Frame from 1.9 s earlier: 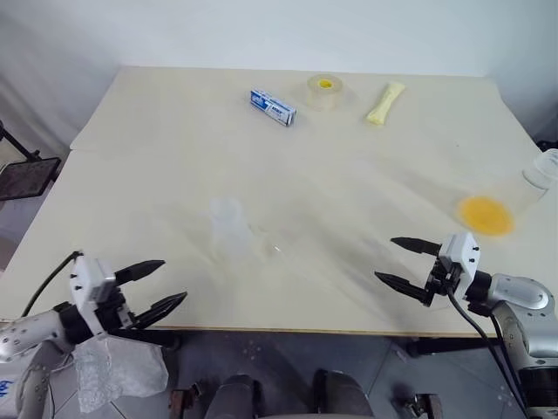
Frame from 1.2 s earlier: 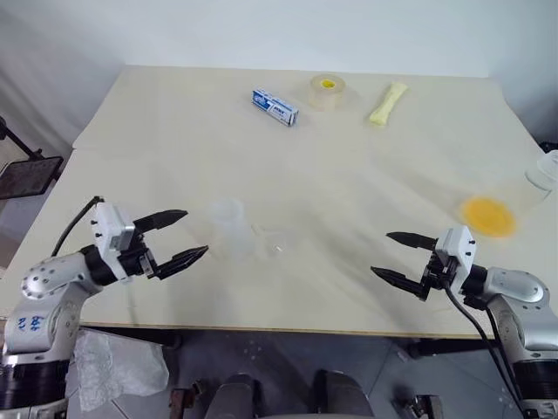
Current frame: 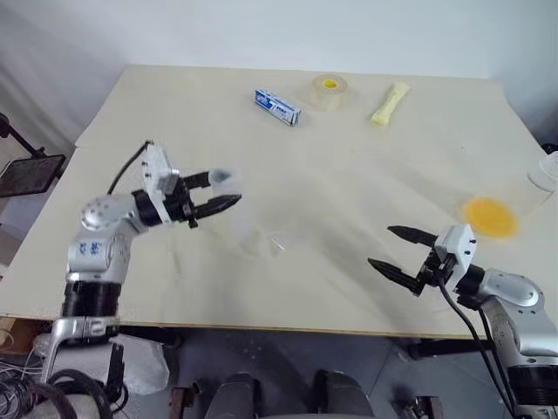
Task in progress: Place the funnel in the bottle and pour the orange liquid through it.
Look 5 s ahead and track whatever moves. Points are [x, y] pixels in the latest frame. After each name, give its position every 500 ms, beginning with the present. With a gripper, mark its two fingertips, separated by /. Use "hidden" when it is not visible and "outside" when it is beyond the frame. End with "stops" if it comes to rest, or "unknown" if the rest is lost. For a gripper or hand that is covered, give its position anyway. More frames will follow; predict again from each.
small frosted plastic bottle: [232, 205] [298, 181] [340, 194] [340, 198] [338, 196] [337, 196] [331, 195] [334, 196] stops
left gripper: [232, 175]/[242, 196] [305, 153]/[312, 176] [355, 167]/[361, 189] [356, 171]/[363, 202] [349, 166]/[359, 201] [316, 157]/[330, 187] [233, 175]/[245, 209] [209, 203]/[220, 237] [228, 208]/[237, 244] [248, 213]/[254, 250] [263, 220]/[265, 244]
right gripper: [387, 228]/[367, 259] [398, 228]/[375, 260] [414, 234]/[386, 265] [418, 230]/[388, 260] [416, 225]/[387, 255] [416, 225]/[387, 255] [412, 225]/[385, 256] [406, 232]/[383, 263] [398, 236]/[377, 269] [390, 241]/[372, 275] [389, 243]/[370, 276]

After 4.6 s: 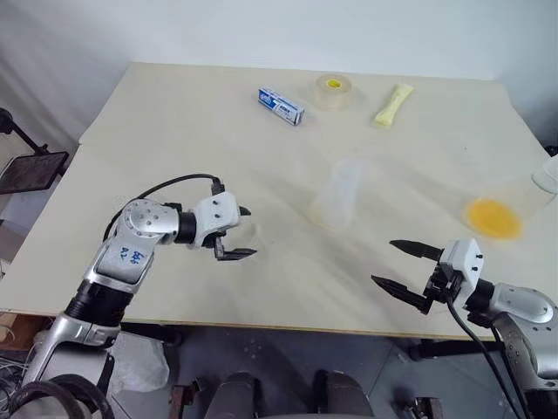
clear funnel: [255, 242] [256, 240] [256, 225] [270, 171] [293, 115] [312, 133] [333, 136] [338, 157] [344, 160] stops
left gripper: [252, 214]/[257, 251] [266, 221]/[267, 242] [266, 214]/[267, 221] [276, 162]/[279, 167] [298, 107]/[301, 111] [317, 128]/[320, 132] [337, 129]/[339, 134] [338, 149]/[342, 155] [350, 147]/[352, 151] [324, 135]/[330, 148] [270, 156]/[277, 186]
right gripper: [389, 242]/[371, 276] [390, 243]/[370, 276] [391, 240]/[370, 272] [392, 225]/[370, 258] [393, 206]/[370, 242] [394, 207]/[370, 243] [396, 213]/[371, 248] [398, 215]/[371, 249] [398, 217]/[371, 251] [421, 217]/[389, 248] [470, 227]/[426, 247]

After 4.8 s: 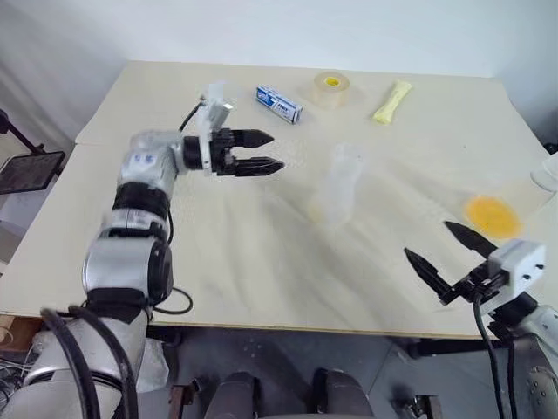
small frosted plastic bottle: [336, 196] [334, 196] [333, 195] [332, 195] [330, 194] [328, 194] [328, 193] [327, 193] [325, 193] stops
clear funnel: [347, 161] [348, 161] [347, 161] [346, 161] [344, 160] [342, 160] [341, 159] [341, 158] [339, 157] stops
large clear carafe: [516, 200] [515, 199] [513, 197] [512, 195] [510, 193] [507, 191] [472, 172] [425, 146] [408, 114] [410, 95] [409, 90]
left gripper: [275, 139]/[284, 165] [262, 181]/[267, 219] [258, 196]/[264, 237] [258, 192]/[267, 235] [256, 191]/[267, 233] [254, 190]/[266, 231] [255, 183]/[266, 224] [257, 174]/[267, 214] [259, 172]/[268, 212] stops
right gripper: [443, 222]/[405, 248] [511, 235]/[458, 246] [550, 220]/[497, 222] [556, 189]/[506, 191] [556, 171]/[503, 172] [553, 161]/[505, 161] [494, 141]/[460, 153] [420, 115]/[391, 142] [380, 92]/[361, 135] [370, 88]/[360, 135] [364, 92]/[360, 138]

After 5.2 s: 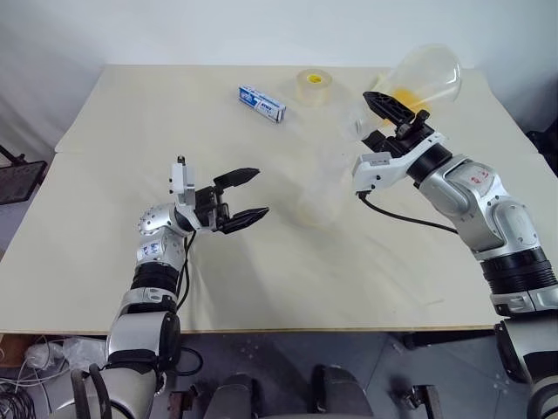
large clear carafe: [409, 88] [408, 86] [408, 85] [408, 83] [409, 79] [407, 78] [408, 77] [413, 86] [437, 134] [459, 173] [459, 173]
left gripper: [260, 170]/[269, 209] [260, 170]/[270, 208] [260, 170]/[270, 207] [262, 169]/[271, 207] [262, 170]/[271, 207] [261, 170]/[271, 208] [260, 170]/[269, 207] [258, 170]/[269, 205] [256, 174]/[269, 204] [248, 176]/[265, 199] [244, 176]/[262, 197]
right gripper: [363, 93]/[359, 138] [361, 96]/[360, 139] [359, 99]/[361, 141] [359, 100]/[361, 141] [357, 100]/[362, 140] [354, 102]/[361, 141] [354, 103]/[362, 142] [367, 99]/[368, 137] [432, 94]/[403, 125] [495, 133]/[454, 135] [500, 117]/[451, 120]

